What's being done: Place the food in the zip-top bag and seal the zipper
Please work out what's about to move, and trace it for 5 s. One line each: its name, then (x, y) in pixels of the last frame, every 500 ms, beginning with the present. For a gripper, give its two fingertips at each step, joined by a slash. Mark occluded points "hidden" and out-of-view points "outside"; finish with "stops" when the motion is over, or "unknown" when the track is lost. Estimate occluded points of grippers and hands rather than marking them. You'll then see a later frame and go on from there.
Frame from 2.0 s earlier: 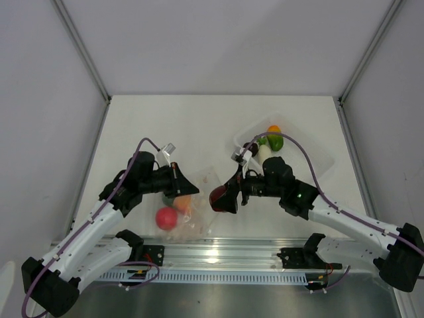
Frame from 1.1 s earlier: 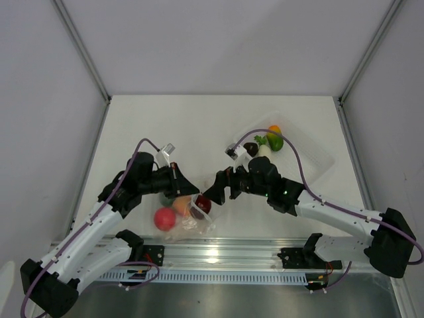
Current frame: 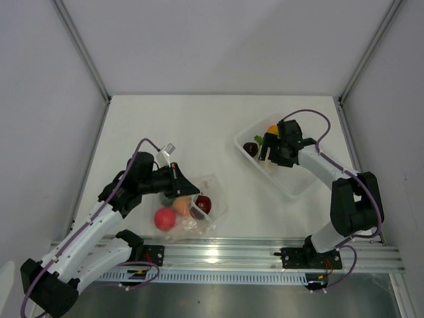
white radish with green leaves: (264, 152) (264, 152) (270, 143) (242, 170) (223, 202) (215, 205) (202, 202) (188, 204) (182, 207) (176, 210) (175, 211)
robot's right gripper: (260, 159)/(278, 163) (261, 166)/(272, 168) (266, 162)/(279, 165) (247, 179)/(258, 177) (234, 226)/(244, 220) (229, 225)/(238, 219) (216, 220)/(225, 213) (200, 213)/(211, 206) (206, 209)/(221, 200) (240, 167)/(259, 167) (250, 141)/(267, 148)

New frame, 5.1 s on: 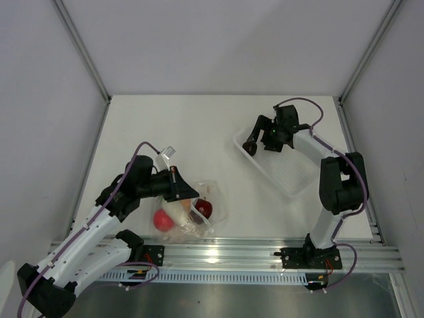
dark purple fruit: (250, 148) (250, 148) (252, 149) (260, 150) (239, 194) (222, 205) (215, 214) (206, 217) (197, 225) (187, 228) (186, 228)
robot's right gripper: (248, 141)/(264, 148) (243, 146)/(257, 153) (246, 146)/(257, 151) (257, 134)/(270, 138) (231, 196)/(239, 191) (214, 207)/(222, 203) (208, 216)/(215, 212) (201, 220)/(209, 215) (202, 223)/(205, 217) (219, 168)/(230, 165) (255, 137)/(274, 142)

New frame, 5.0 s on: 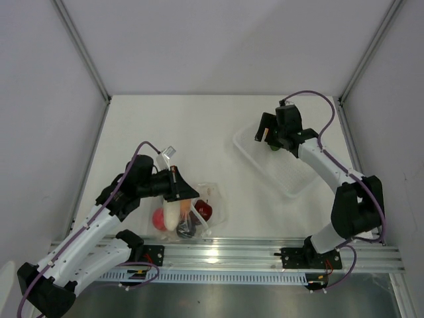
orange-green mango: (274, 137) (274, 137) (274, 137) (273, 137) (273, 137) (273, 137) (250, 158) (228, 206) (216, 209) (204, 199) (198, 202)
robot's right gripper: (257, 136)/(276, 142) (266, 140)/(285, 144) (267, 143)/(285, 145) (269, 142)/(281, 143) (269, 143)/(282, 145) (270, 141)/(282, 144) (249, 166)/(260, 164) (231, 216)/(239, 209) (218, 218)/(227, 211) (202, 206)/(211, 201) (194, 209)/(203, 204)

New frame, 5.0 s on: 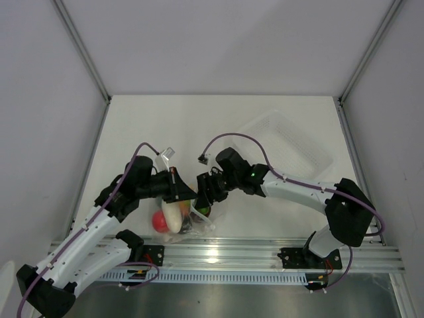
clear zip-top bag: (188, 213) (188, 213) (188, 212) (188, 212) (188, 210) (191, 206) (203, 209) (213, 225) (220, 243) (221, 247) (222, 248)
dark red apple: (201, 212) (201, 212) (202, 211) (204, 210) (205, 206) (205, 195) (208, 194) (215, 207) (212, 217) (216, 216) (213, 219)
white radish with green leaves: (172, 214) (171, 215) (172, 215) (173, 215) (176, 214) (178, 211) (194, 221) (205, 238) (213, 254) stops
dark purple fruit: (184, 224) (183, 224) (184, 224) (186, 223) (189, 222) (196, 218) (214, 222) (225, 236) (232, 246) stops
orange-green mango: (198, 201) (191, 209) (189, 211) (190, 210) (193, 209) (191, 200) (195, 205) (201, 220) (202, 238) stops
bright red tomato: (162, 221) (161, 221) (162, 221) (164, 221) (168, 221) (176, 224) (205, 231) (220, 252) (231, 265) (229, 266) (232, 269)
orange peach: (182, 207) hidden hidden hidden hidden hidden (209, 209) (215, 224) (217, 236) (219, 237) (220, 239)
robot's left gripper: (197, 196)/(197, 196) (197, 197)/(197, 197) (197, 196)/(197, 196) (198, 193)/(198, 193) (200, 192)/(200, 192) (191, 191)/(194, 191) (166, 175)/(182, 180) (194, 184)/(193, 209) (219, 201)/(205, 228) (229, 210)/(215, 233) (230, 216)/(222, 232)
robot's right gripper: (195, 208)/(203, 203) (195, 216)/(207, 210) (214, 209)/(228, 202) (211, 229)/(222, 224) (207, 219)/(212, 218) (211, 204)/(211, 204) (219, 202)/(219, 202) (220, 222)/(221, 222) (222, 226)/(222, 226) (223, 229)/(223, 229) (224, 229)/(224, 229)

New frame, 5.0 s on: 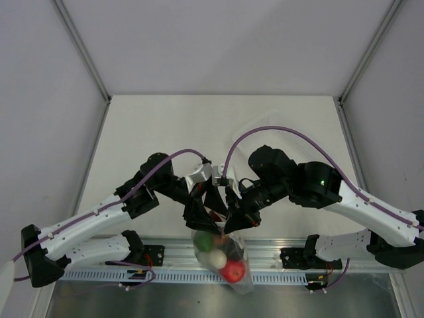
clear zip-top bag: (222, 248) (210, 230) (201, 227) (202, 227) (203, 227) (203, 228) stops
dark red apple: (213, 219) (204, 217) (193, 216) (192, 215) (192, 215) (190, 216) stops
white radish with green leaves: (214, 257) (215, 240) (208, 235) (208, 235) (209, 236) (211, 238) (212, 240) (212, 240) (213, 240) (214, 240) (216, 240)
dark purple fruit: (234, 250) (226, 225) (216, 220) (217, 221) (218, 220) (219, 221) (220, 222) (221, 223) stops
orange-green mango: (203, 240) (195, 234) (189, 233) (189, 233) (190, 234) (191, 234) (193, 235) stops
bright red tomato: (233, 270) (230, 238) (223, 229) (223, 230) (224, 231) (224, 232) (226, 234) stops
orange peach: (221, 239) (209, 223) (202, 220) (202, 221) (203, 222) (205, 222) (206, 223) stops
robot's left gripper: (230, 216)/(222, 232) (218, 215)/(218, 215) (211, 209)/(211, 209) (209, 211)/(209, 211) (209, 212)/(209, 212) (202, 195)/(209, 211) (213, 201)/(216, 210) (215, 204)/(216, 208) (217, 207)/(217, 208) (216, 207)/(216, 207) (214, 205)/(214, 205)
robot's right gripper: (224, 229)/(224, 229) (220, 218)/(220, 215) (215, 219)/(226, 199) (217, 212)/(220, 203) (213, 210)/(213, 210) (213, 211)/(213, 211) (214, 213)/(214, 213) (214, 213)/(214, 213) (214, 214)/(214, 214) (213, 212)/(213, 212) (213, 209)/(213, 209)

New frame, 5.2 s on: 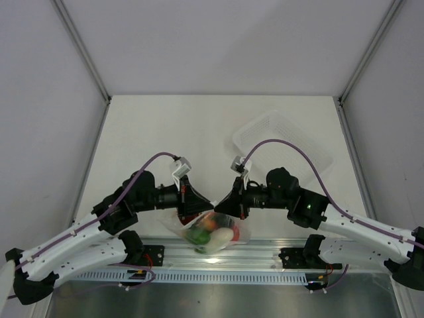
clear zip-top bag: (207, 229) (208, 228) (209, 230) (209, 230) (210, 228) (213, 226) (213, 227) (213, 228) (213, 228) (211, 226) (204, 220)
white radish with green leaves: (217, 240) (221, 238) (221, 241) (220, 241) (223, 238) (227, 236) (227, 237) (226, 238) (226, 238) (226, 235) (224, 225)
dark purple fruit: (224, 220) (227, 218) (227, 221) (227, 220) (228, 218) (230, 215) (230, 216) (229, 217) (229, 217) (227, 215) (221, 209)
orange-green mango: (197, 235) (200, 235) (199, 235) (199, 235) (201, 235) (206, 235) (205, 235) (204, 236) (204, 236) (204, 235) (203, 232)
bright red tomato: (229, 233) (233, 230) (233, 233) (233, 232) (235, 229) (240, 226) (240, 227) (239, 229) (239, 229) (236, 225) (227, 213)
robot's left gripper: (213, 204)/(213, 205) (209, 206)/(209, 206) (209, 208)/(209, 208) (209, 208)/(209, 208) (209, 205)/(209, 205) (206, 207)/(206, 207) (205, 208)/(205, 208) (205, 209)/(205, 209) (205, 209)/(206, 209) (205, 209)/(206, 209) (205, 205)/(206, 205)
robot's right gripper: (214, 208)/(214, 208) (216, 207)/(216, 207) (212, 216)/(212, 213) (210, 214)/(210, 212) (214, 203)/(214, 203) (222, 199)/(222, 199) (217, 202)/(222, 189) (212, 206)/(213, 198) (210, 207)/(211, 202) (209, 207)/(209, 207) (213, 194)/(213, 194)

